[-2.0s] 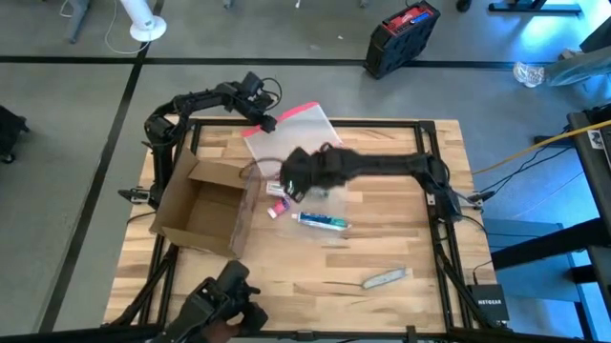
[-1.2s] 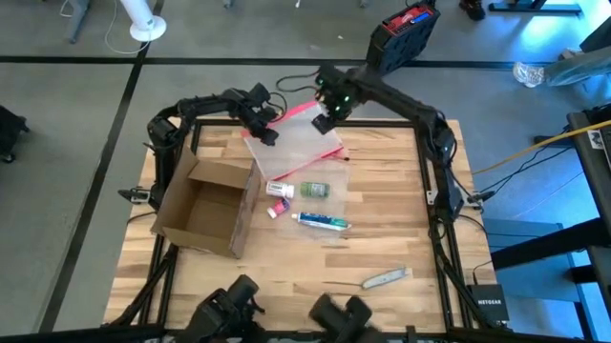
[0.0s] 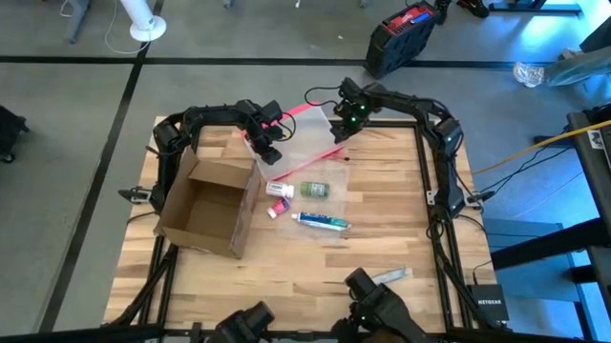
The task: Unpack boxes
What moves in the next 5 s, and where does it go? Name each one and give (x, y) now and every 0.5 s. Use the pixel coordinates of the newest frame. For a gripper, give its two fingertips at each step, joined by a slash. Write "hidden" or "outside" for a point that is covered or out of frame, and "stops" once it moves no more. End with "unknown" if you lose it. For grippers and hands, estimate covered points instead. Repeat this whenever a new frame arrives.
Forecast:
white mesh pouch with pink zipper: (293, 141) (290, 143) (286, 146) (281, 145) (278, 143) (279, 142) (279, 141) (282, 138) (283, 141) (283, 148) (284, 156)
robot's left gripper: (266, 158)/(272, 164) (268, 160)/(273, 166) (269, 160)/(274, 166) (271, 156)/(275, 162) (298, 133)/(301, 143) (294, 124)/(299, 133) (293, 133)/(294, 134) (290, 128)/(290, 128) (285, 128)/(285, 128) (287, 146)/(287, 146) (283, 154)/(283, 154)
robot's right gripper: (336, 142)/(344, 138) (330, 144)/(337, 142) (328, 147)/(328, 147) (323, 137)/(323, 137) (315, 122)/(315, 122) (315, 123)/(315, 123) (315, 120)/(315, 120) (317, 124)/(317, 121) (300, 154)/(297, 143) (295, 154)/(293, 143) (294, 157)/(292, 145)

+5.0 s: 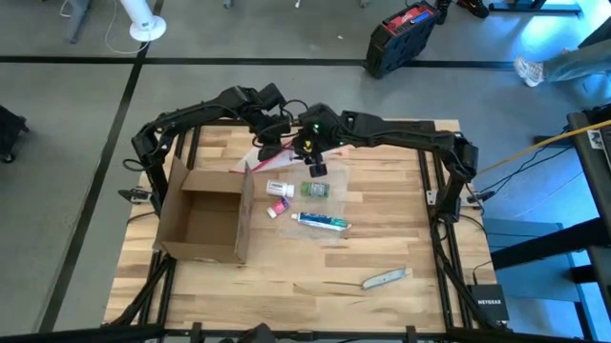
white mesh pouch with pink zipper: (284, 156) (283, 156) (285, 158) (286, 159) (286, 159) (288, 156) (293, 148) (295, 148) (296, 148) (296, 149) (288, 157)
robot's left gripper: (283, 154)/(283, 154) (283, 156)/(283, 156) (285, 163)/(285, 163) (283, 162)/(283, 162) (284, 163)/(284, 163) (284, 163)/(284, 164) (289, 150)/(289, 152) (286, 147)/(286, 148) (285, 150)/(285, 150) (282, 133)/(282, 133) (273, 133)/(273, 133)
robot's right gripper: (294, 157)/(292, 145) (295, 153)/(293, 141) (295, 148)/(293, 136) (293, 150)/(290, 139) (301, 154)/(300, 147) (302, 146)/(302, 146) (310, 140)/(310, 140) (332, 139)/(332, 139) (336, 142)/(336, 142) (346, 149)/(347, 142) (358, 156)/(359, 148)

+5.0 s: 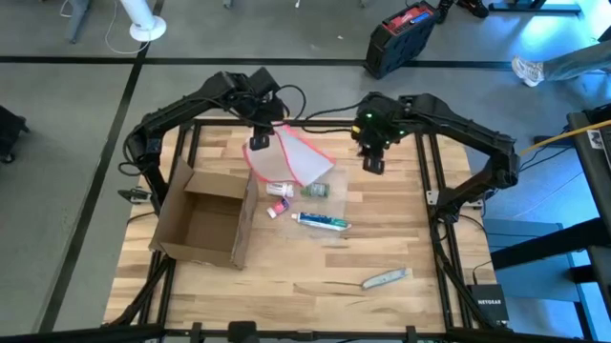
white mesh pouch with pink zipper: (288, 157) (289, 158) (297, 168) (299, 169) (300, 171) (300, 171) (299, 172) (296, 175) (291, 175) (295, 177) (299, 176)
blue-green toothpaste tube: (321, 221) (321, 221) (321, 221) (321, 223) (320, 223) (310, 224) (289, 203) (300, 185) (302, 174) stops
robot's left gripper: (273, 133)/(273, 133) (274, 134)/(274, 134) (280, 146)/(280, 146) (283, 147)/(283, 147) (284, 148)/(284, 148) (284, 148)/(284, 148) (288, 153)/(288, 153) (284, 161)/(284, 161) (289, 166)/(289, 166) (289, 165)/(289, 165) (290, 160)/(290, 160)
robot's right gripper: (358, 156)/(359, 148) (345, 191)/(345, 183) (337, 217)/(337, 209) (338, 226)/(339, 219) (338, 227)/(338, 226) (330, 232)/(330, 232) (302, 205)/(302, 205) (316, 192)/(316, 192) (319, 181)/(319, 181) (311, 185)/(317, 170) (330, 236)/(330, 225)

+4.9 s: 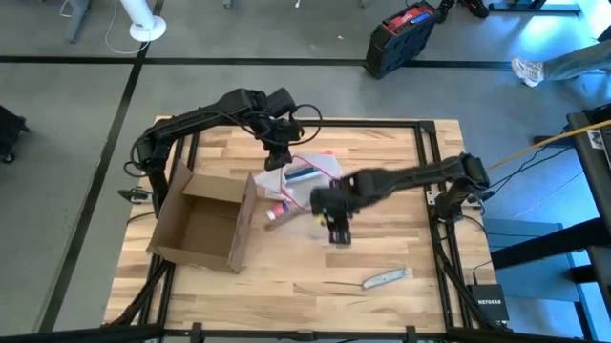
white pill bottle: (279, 191) (279, 191) (279, 190) hidden hidden hidden hidden hidden hidden (286, 205) (286, 204)
clear bubble wrap sheet: (309, 204) (309, 204) (310, 204) (310, 204) (310, 206) (313, 208) (319, 209) (324, 210) (325, 210) stops
robot's right gripper: (329, 227)/(330, 215) (297, 244)/(295, 233) (280, 222)/(277, 212) (275, 215)/(273, 206) (265, 208)/(263, 198) (273, 216)/(271, 207) (290, 232)/(286, 219) (291, 230)/(288, 221) (291, 204)/(291, 194) (302, 189)/(307, 172) (314, 203)/(315, 186)

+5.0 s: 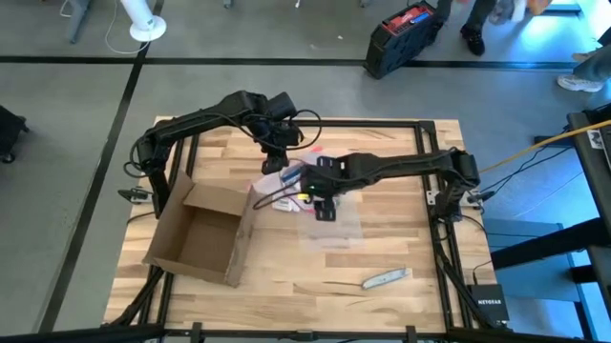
small green bottle: hidden hidden hidden (318, 206) (317, 206) (316, 207) (315, 205) (312, 202) (309, 198) (303, 189) (297, 179)
clear bubble wrap sheet: (328, 212) (327, 211) (326, 212) (323, 214) (322, 216) stops
robot's right gripper: (314, 203)/(315, 186) (333, 215)/(333, 202) (327, 206)/(328, 193) (328, 212)/(328, 200) (327, 215)/(327, 203) (321, 210)/(321, 203) (325, 217)/(326, 200) (323, 217)/(323, 201) (326, 214)/(326, 203) (326, 224)/(326, 212) (301, 193)/(305, 181)

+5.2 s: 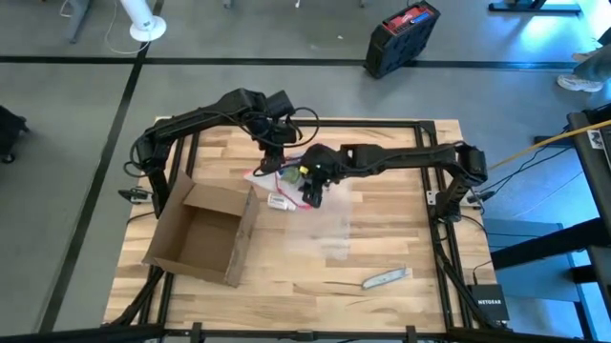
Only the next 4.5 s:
small pink bottle: hidden hidden hidden (298, 171) (298, 171) (297, 171) (299, 175) (302, 178) stops
small green bottle: (294, 174) (290, 178) (292, 179) (293, 183) (292, 183) (290, 181) (288, 182) stops
white pill bottle: (282, 202) (282, 203) (282, 203) (281, 203) (280, 203) (279, 204) (276, 203) (270, 205) (263, 208) (263, 209)
robot's right gripper: (299, 189)/(304, 177) (297, 190)/(302, 179) (294, 186)/(305, 170) (301, 234)/(301, 218) (291, 226)/(294, 213) (286, 210)/(290, 198) (286, 212)/(290, 200) (287, 208)/(290, 200) (293, 227)/(295, 220) (270, 222)/(275, 209)

